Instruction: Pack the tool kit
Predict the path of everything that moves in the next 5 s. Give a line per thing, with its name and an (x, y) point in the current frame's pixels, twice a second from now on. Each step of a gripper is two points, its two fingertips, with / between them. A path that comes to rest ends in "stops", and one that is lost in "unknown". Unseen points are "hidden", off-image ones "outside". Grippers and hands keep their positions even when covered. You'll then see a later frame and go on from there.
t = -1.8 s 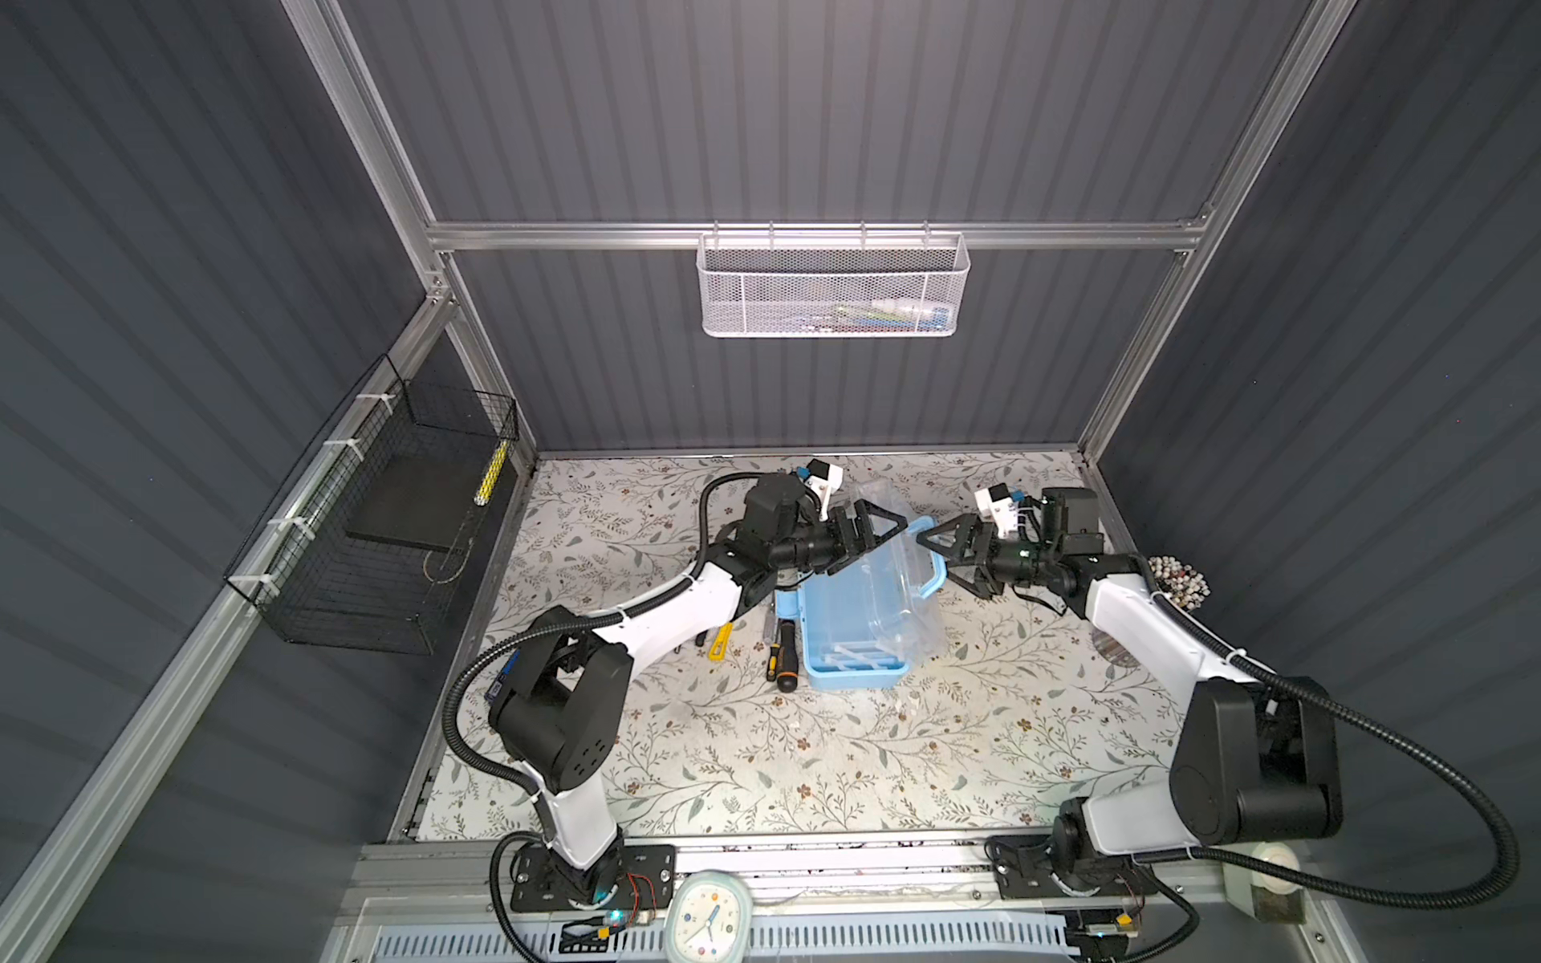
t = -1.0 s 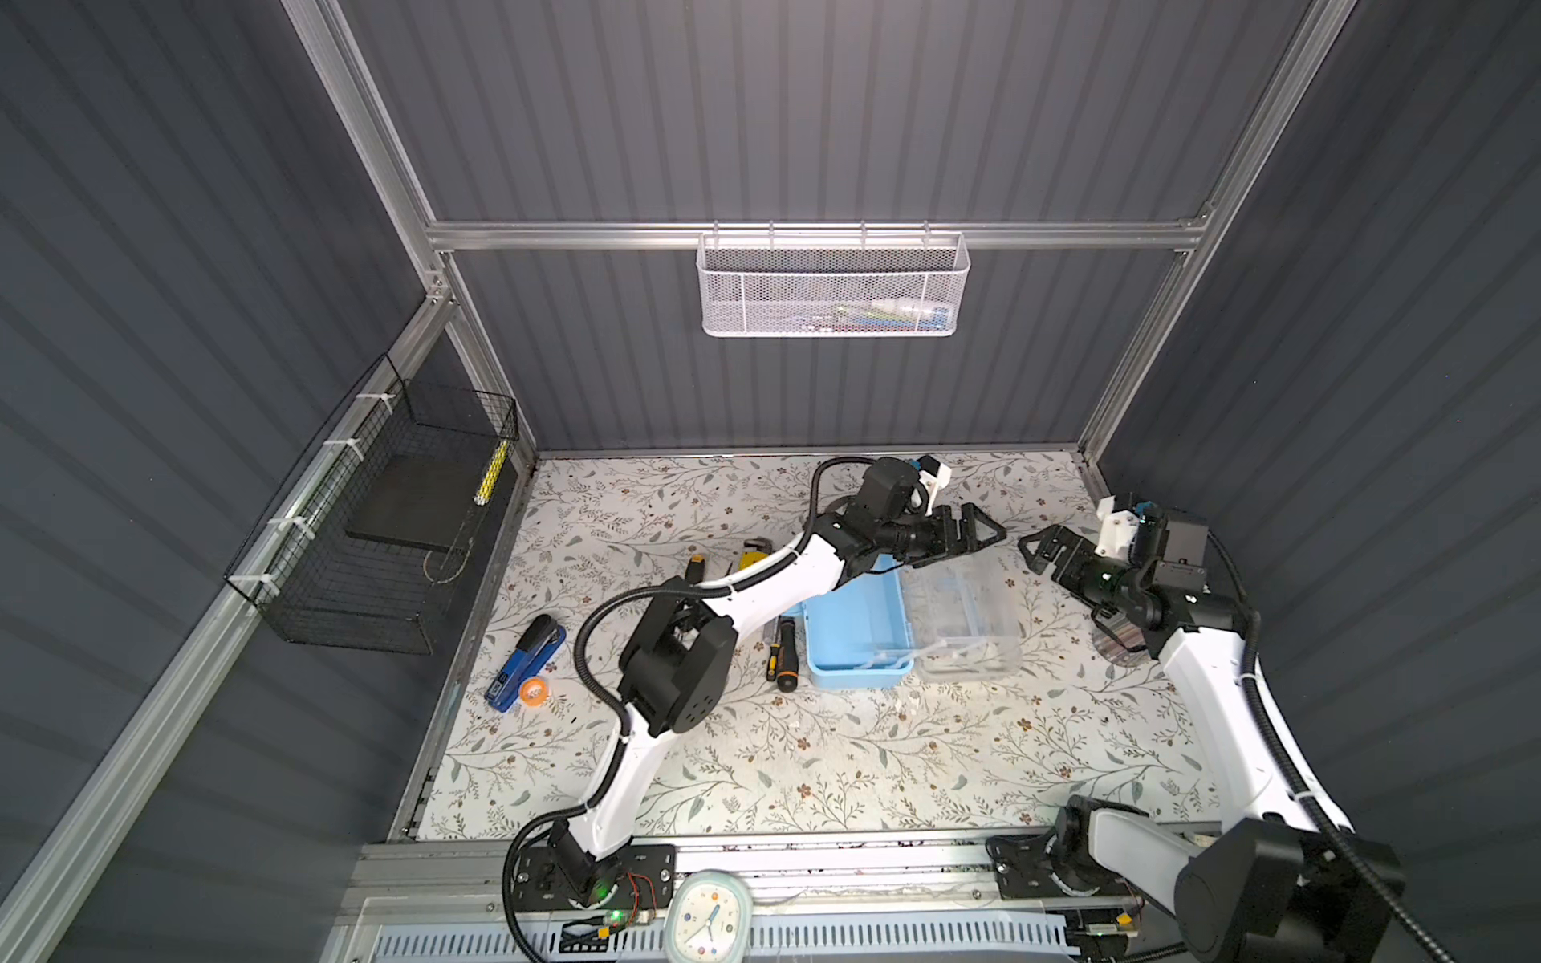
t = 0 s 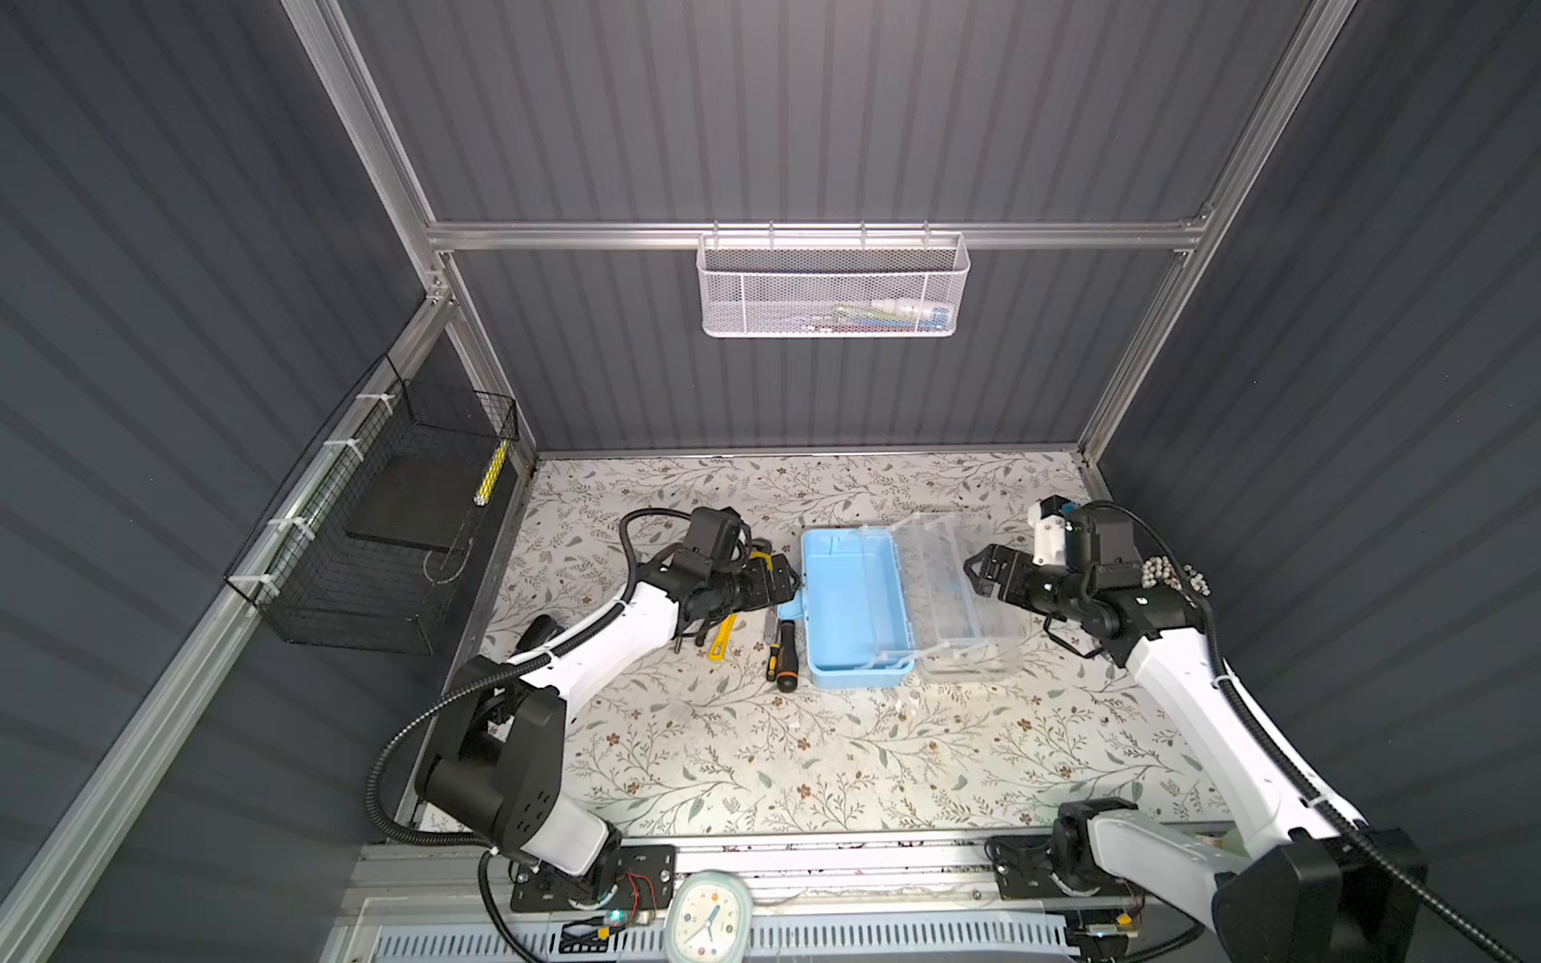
slim tool with black and yellow handle: (708, 609) (708, 609) (708, 609) (709, 609) (725, 579) (803, 552) (893, 580) (904, 586) stops
robot's left gripper: (747, 595)/(797, 581) (680, 614)/(726, 607) (693, 616)/(718, 615) (701, 621)/(712, 620) (708, 598)/(714, 597) (828, 565)/(833, 565) (898, 592)/(903, 591) (884, 590)/(911, 583) (807, 590)/(856, 585) (777, 654)/(810, 651) (776, 650)/(803, 647)

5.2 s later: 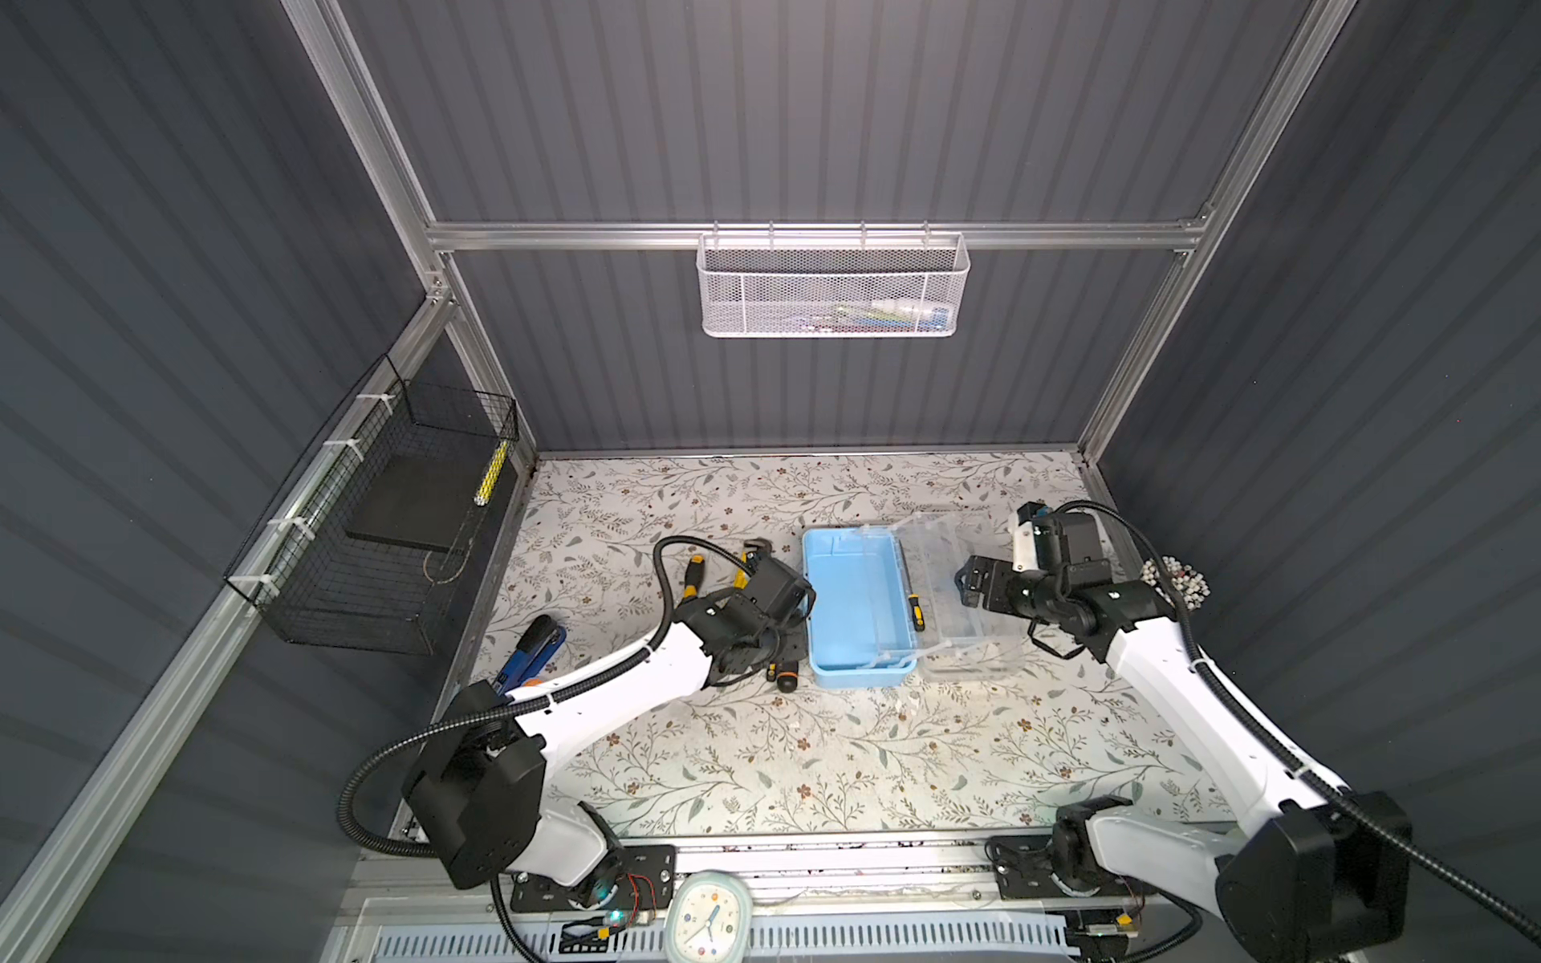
large black screwdriver with orange ring: (787, 645) (787, 645) (789, 645) (787, 645) (787, 645) (785, 650) (789, 650) (784, 642) (795, 627) (831, 607) (858, 595)
robot's left gripper: (776, 639)/(801, 636) (773, 662)/(785, 660) (780, 657)/(794, 656) (774, 660)/(797, 659) (777, 660)/(796, 660) (773, 668)/(792, 667) (777, 671)/(804, 670) (777, 669)/(797, 668) (758, 647)/(778, 645) (823, 610)/(842, 609) (858, 612)/(877, 612)
robot's right gripper: (958, 578)/(1014, 589) (957, 585)/(1011, 594) (971, 587)/(1026, 596) (968, 585)/(1024, 595) (969, 579)/(1025, 591) (957, 575)/(1012, 586) (957, 575)/(1013, 586) (955, 572)/(1010, 583) (916, 573)/(960, 586) (860, 581)/(895, 593) (845, 575)/(876, 587)

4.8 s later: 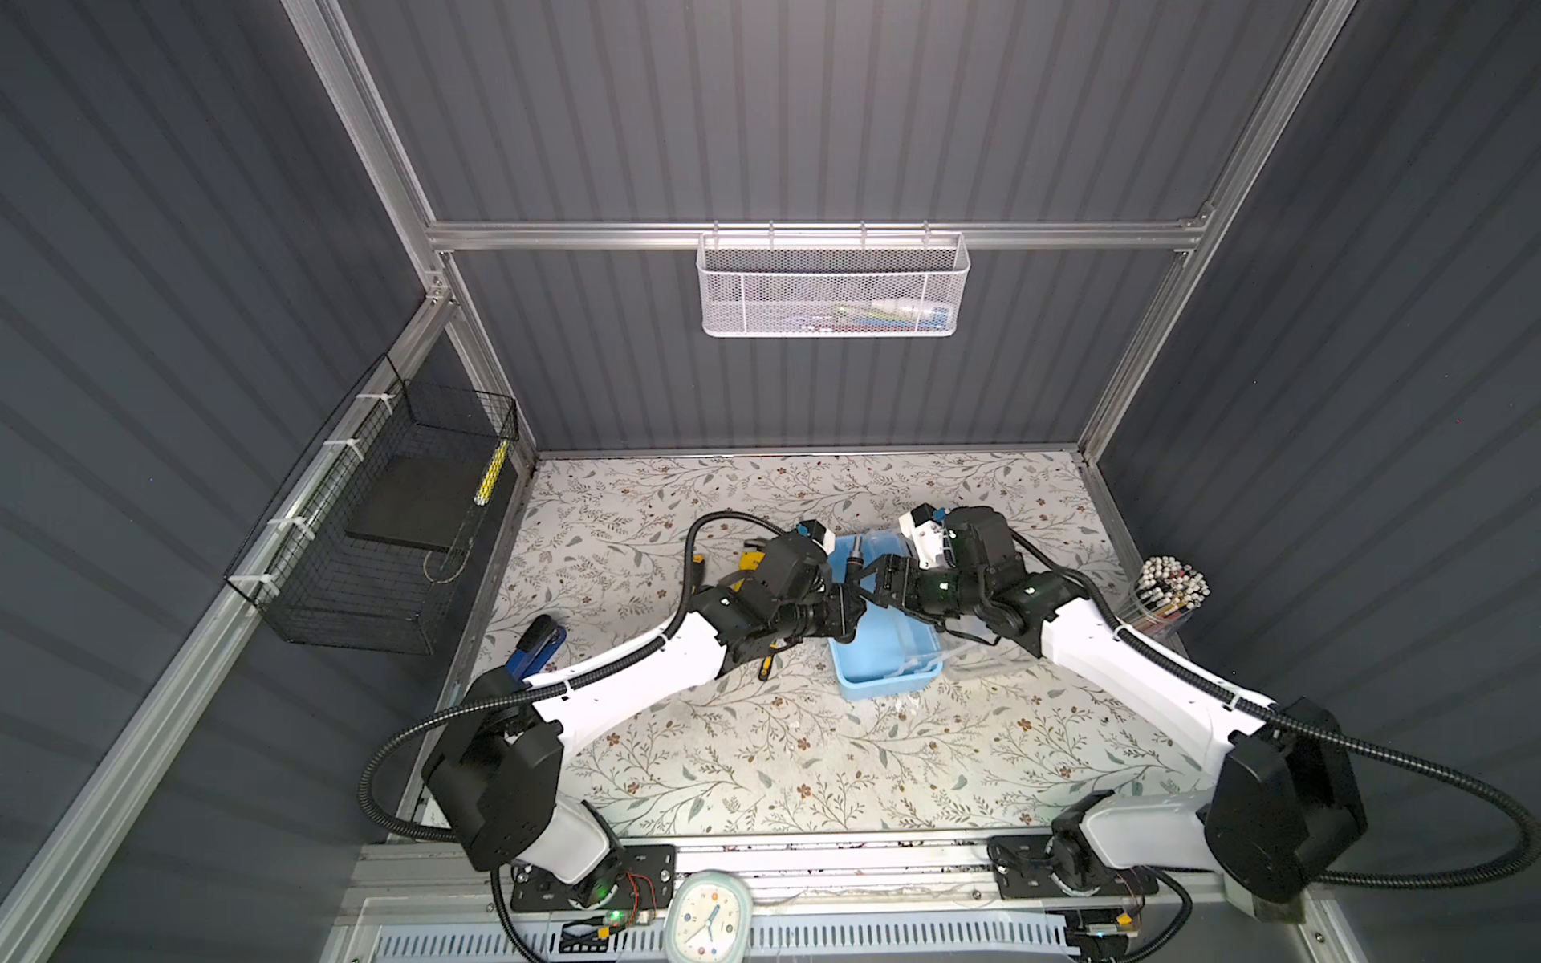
large black screwdriver with orange ring: (852, 595) (867, 595) (886, 592) (950, 575) (977, 573) stops
thin black and yellow screwdriver: (775, 638) (775, 638) (775, 638) (775, 638) (775, 638) (775, 638) (775, 638) hidden hidden hidden (893, 590)
robot's left gripper: (846, 609)/(865, 608) (864, 609)/(882, 608) (848, 602)/(890, 603) (737, 615)/(790, 608) (731, 634)/(774, 632) (741, 651)/(771, 650) (746, 659)/(776, 659) (751, 667)/(779, 667) (766, 670)/(772, 670) (765, 657)/(774, 657) (876, 619)/(883, 619)
robot's right gripper: (849, 583)/(881, 596) (849, 574)/(869, 583) (875, 570)/(886, 574) (963, 536)/(978, 536) (963, 565)/(978, 562) (958, 568)/(979, 563) (959, 571)/(979, 566) (949, 556)/(992, 550) (951, 556)/(996, 553) stops

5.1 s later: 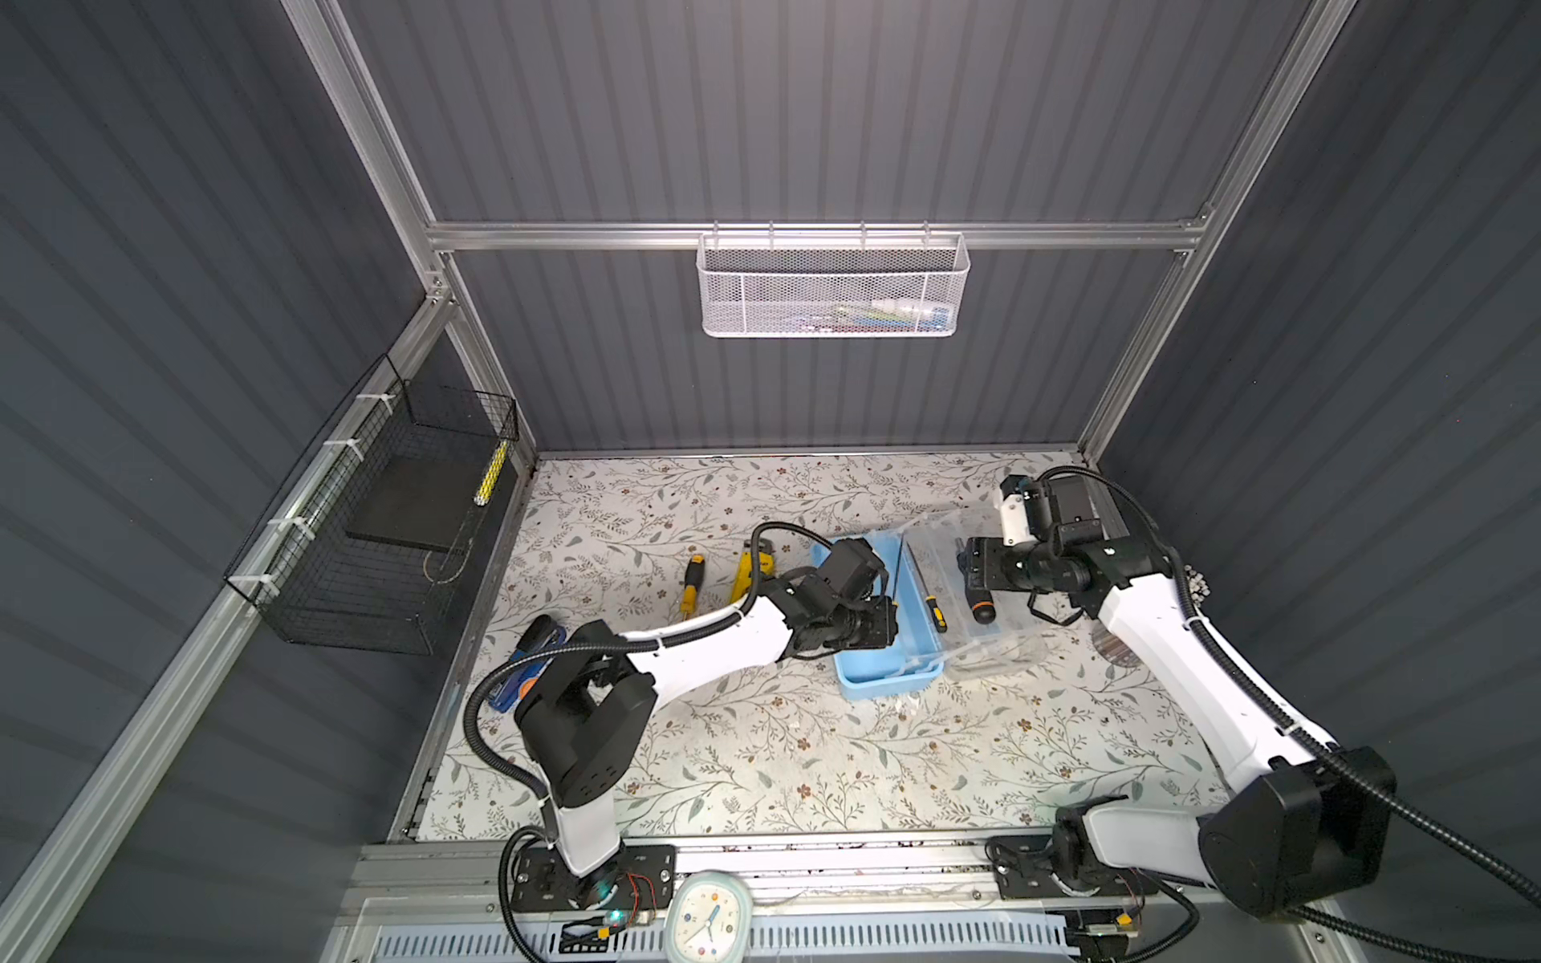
thin black and yellow screwdriver: (893, 590) (911, 576) (925, 595) stops
robot's left gripper: (886, 628)/(893, 627) (911, 616)/(918, 614) (915, 609)/(932, 604) (853, 605)/(884, 597) (739, 620)/(771, 616) (735, 618)/(760, 619) (750, 621)/(762, 621) (769, 602)/(778, 601) (831, 581)/(839, 581) (860, 575)/(869, 575) (881, 572)/(889, 572)
robot's right gripper: (961, 563)/(1006, 565) (966, 571)/(1011, 575) (969, 568)/(1014, 574) (969, 567)/(1013, 573) (969, 568)/(1014, 573) (969, 569)/(1017, 575) (969, 569)/(1018, 575) (951, 566)/(993, 575) (895, 545)/(922, 556) (864, 539)/(886, 549) (867, 537)/(877, 541)

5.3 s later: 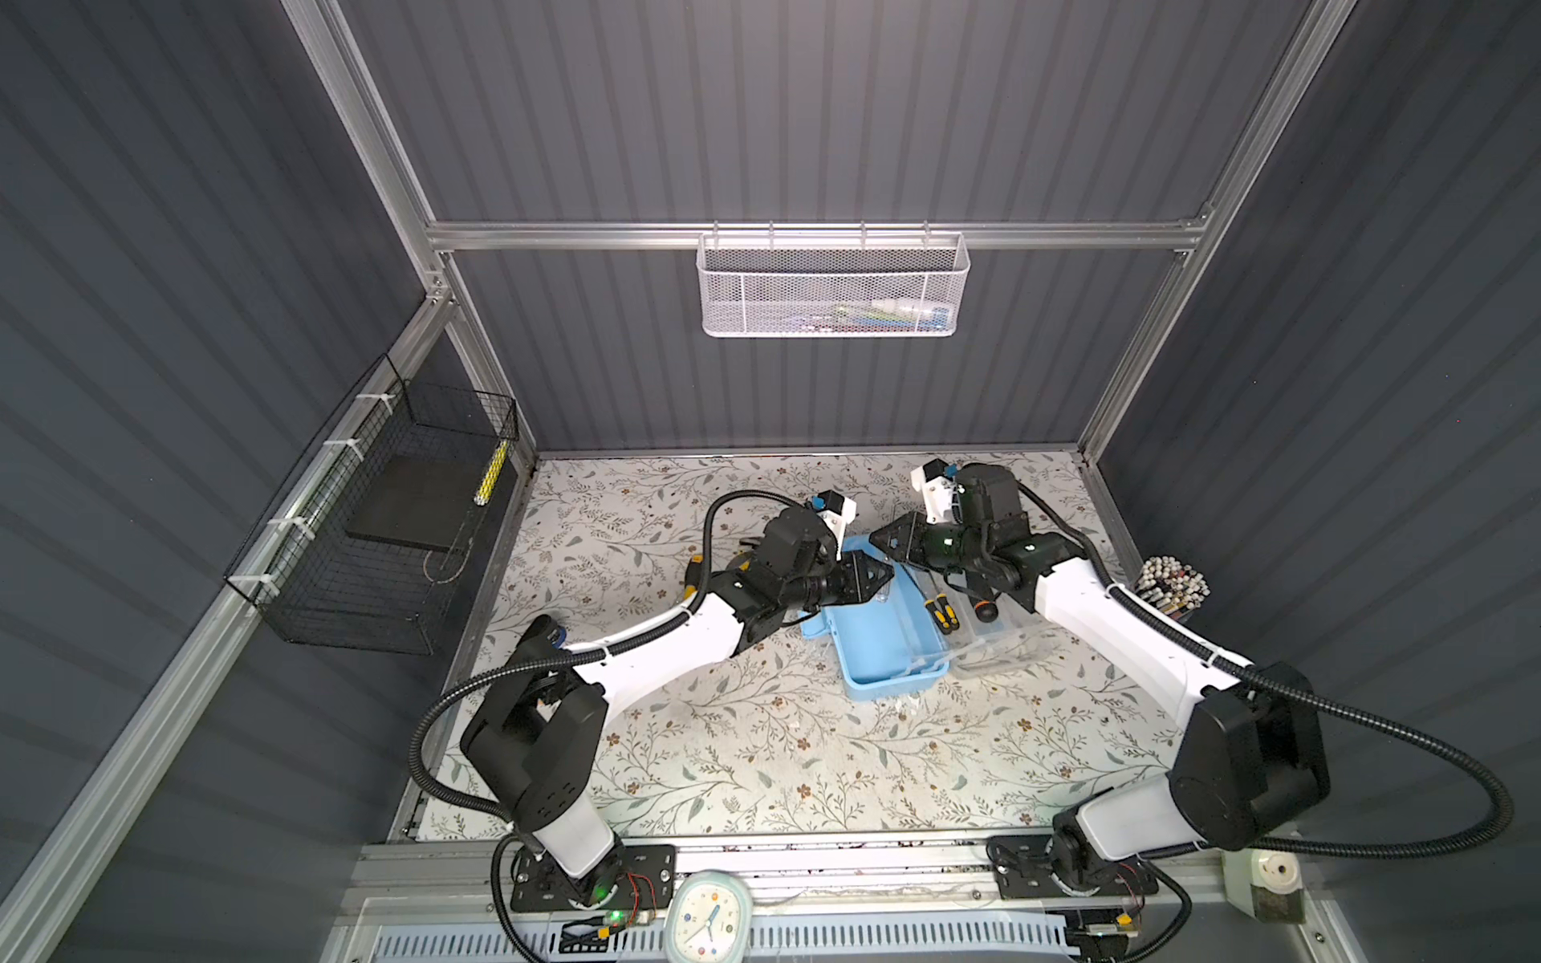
small clear screwdriver: (886, 561) (929, 561) (978, 564) (1009, 576) (1015, 583) stops
orange-handled screwdriver: (689, 597) (689, 597) (689, 597) hidden hidden hidden hidden (689, 597) (689, 597) (691, 597) (737, 574)
robot's left gripper: (884, 573)/(891, 573) (866, 582)/(897, 578) (824, 562)/(862, 557) (780, 581)/(819, 574) (751, 590)/(790, 582) (740, 593)/(780, 583) (727, 593)/(768, 583) (677, 602)/(718, 590) (671, 595)/(702, 588) (685, 597)/(695, 595) (703, 564)/(714, 562)
robot's right gripper: (870, 538)/(877, 541) (897, 531)/(904, 533) (985, 525)/(995, 527) (1011, 551)/(1022, 550) (1001, 560)/(1011, 557) (999, 560)/(1009, 557) (984, 565)/(1019, 557) (970, 550)/(1019, 547) (970, 552)/(1022, 550) (971, 550)/(1026, 551) (939, 540)/(986, 547)

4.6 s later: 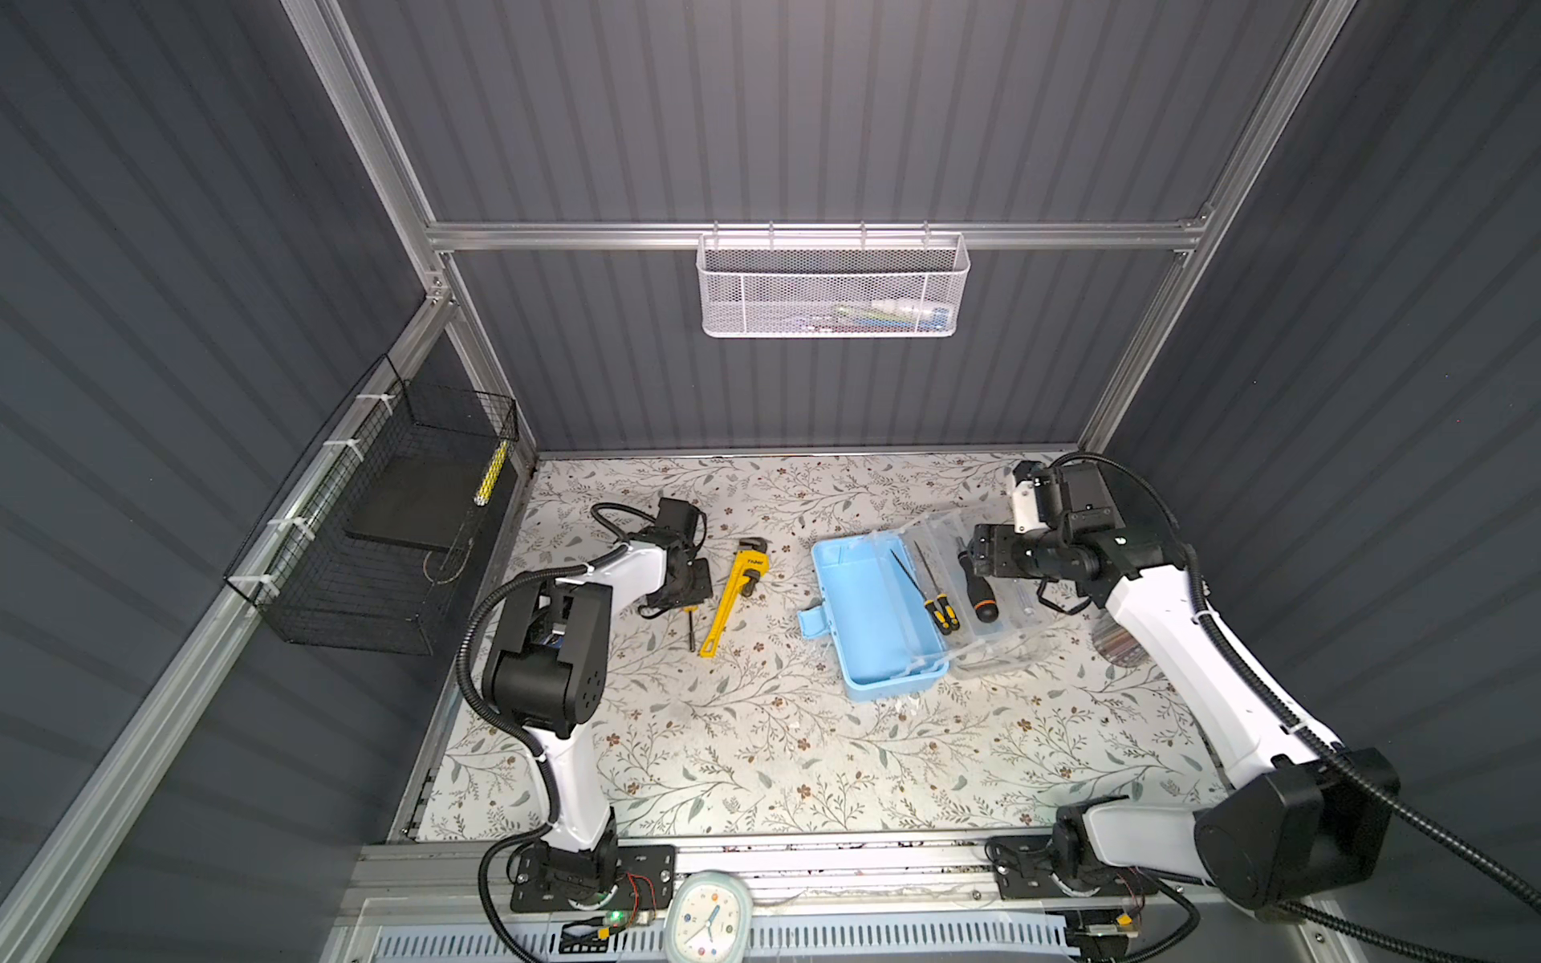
orange-handled screwdriver: (691, 597) (744, 571) (811, 561) (842, 566) (863, 565) (878, 560) (938, 543) (964, 547) (956, 554) stops
robot's left gripper: (686, 597)/(697, 594) (714, 557)/(726, 555) (811, 558)/(822, 557) (854, 567)/(865, 567) (867, 562)/(878, 562) (858, 560)/(889, 559) (781, 554)/(829, 549) (748, 576)/(797, 569) stops
robot's right gripper: (970, 549)/(1025, 551) (928, 538)/(973, 546) (870, 534)/(904, 548) (849, 527)/(880, 540) (848, 529)/(869, 538) (862, 529)/(876, 535) (933, 509)/(953, 510) (941, 518)/(961, 515) (933, 529)/(952, 525) stops

